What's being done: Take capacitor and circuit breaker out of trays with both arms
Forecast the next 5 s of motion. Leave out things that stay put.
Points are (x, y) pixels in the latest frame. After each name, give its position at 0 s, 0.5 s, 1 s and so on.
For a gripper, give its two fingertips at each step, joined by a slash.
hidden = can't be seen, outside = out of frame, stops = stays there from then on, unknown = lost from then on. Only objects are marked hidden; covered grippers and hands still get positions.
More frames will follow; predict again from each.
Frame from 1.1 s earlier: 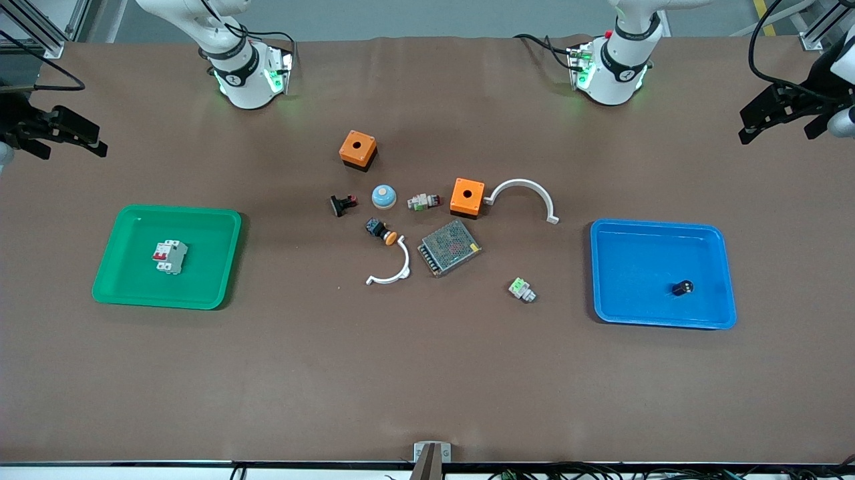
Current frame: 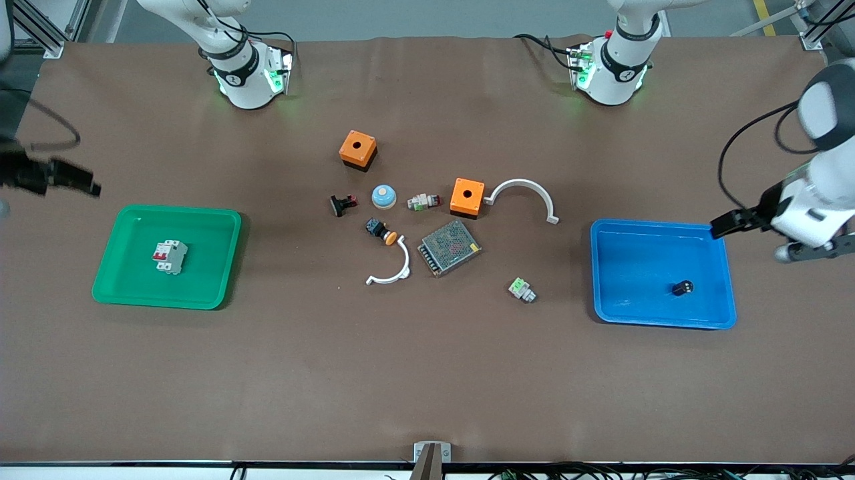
white and red circuit breaker: (170, 256) (170, 256) (170, 256) (170, 256) (186, 260) (204, 264) (255, 261) (306, 259) (354, 256) stops
small black capacitor: (683, 288) (683, 288) (683, 288) (683, 288) (684, 287) (683, 286) (625, 265) (567, 245) (513, 225) hidden (516, 227)
robot's left gripper: (714, 235)/(758, 228) (684, 268)/(720, 261) (670, 281)/(699, 275) (676, 287)/(701, 281) (677, 288)/(695, 284) (680, 290)/(692, 287) (630, 264)/(643, 260) (546, 236)/(557, 231) (506, 225)/(516, 219) (504, 238)/(524, 226) (525, 266)/(558, 248)
robot's right gripper: (49, 190)/(98, 192) (84, 254)/(124, 260) (136, 253)/(170, 259) (155, 259)/(182, 262) (167, 251)/(181, 253) (206, 258)/(221, 259) (301, 264)/(316, 265) (337, 257)/(351, 258) (349, 252)/(363, 254) (335, 257)/(364, 261) (256, 270)/(296, 273)

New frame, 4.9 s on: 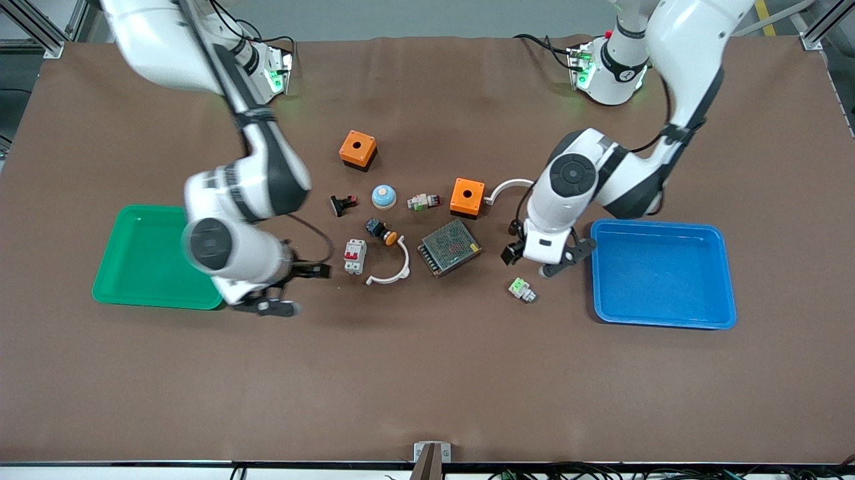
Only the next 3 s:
robot's left gripper: (513, 261)/(544, 242) (590, 275)/(633, 257) (685, 254)/(738, 240) (744, 180)/(806, 175) (761, 164)/(823, 159) (763, 161)/(826, 157) (742, 161)/(801, 160)
robot's right gripper: (281, 269)/(320, 273) (168, 255)/(212, 256) (109, 244)/(154, 246) (76, 245)/(122, 251) (81, 247)/(129, 251) (74, 227)/(122, 231) (67, 189)/(116, 192)

